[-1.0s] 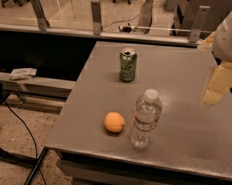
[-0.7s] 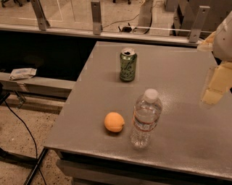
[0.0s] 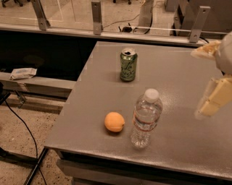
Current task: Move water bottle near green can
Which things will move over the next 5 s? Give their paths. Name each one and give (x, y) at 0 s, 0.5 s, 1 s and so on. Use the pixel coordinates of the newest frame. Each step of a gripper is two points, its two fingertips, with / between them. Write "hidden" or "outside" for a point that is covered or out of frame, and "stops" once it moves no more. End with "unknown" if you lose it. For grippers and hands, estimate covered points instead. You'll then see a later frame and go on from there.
clear plastic water bottle: (146, 119) (146, 119) (146, 119) (146, 119) (146, 119) (146, 119) (146, 118) (146, 118) (145, 117) (160, 96) (161, 73)
robot gripper: (192, 53)/(198, 116) (194, 63)/(199, 130) (196, 67)/(200, 135) (183, 74)/(189, 138) (169, 80)/(177, 141) (160, 78)/(163, 141) (152, 82)/(152, 136) (145, 90)/(143, 129) (138, 97)/(133, 122) (153, 79)/(148, 97) (155, 57)/(150, 72)

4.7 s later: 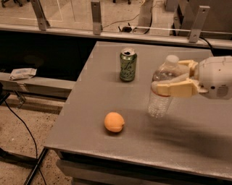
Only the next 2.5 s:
clear plastic water bottle: (164, 87) (159, 66) (152, 61) (146, 63) (143, 66) (143, 66)
robot gripper: (158, 70)/(153, 87) (153, 50)/(149, 64) (146, 45)/(142, 57) (140, 48)/(135, 59) (137, 52)/(132, 63) (151, 47)/(131, 73)

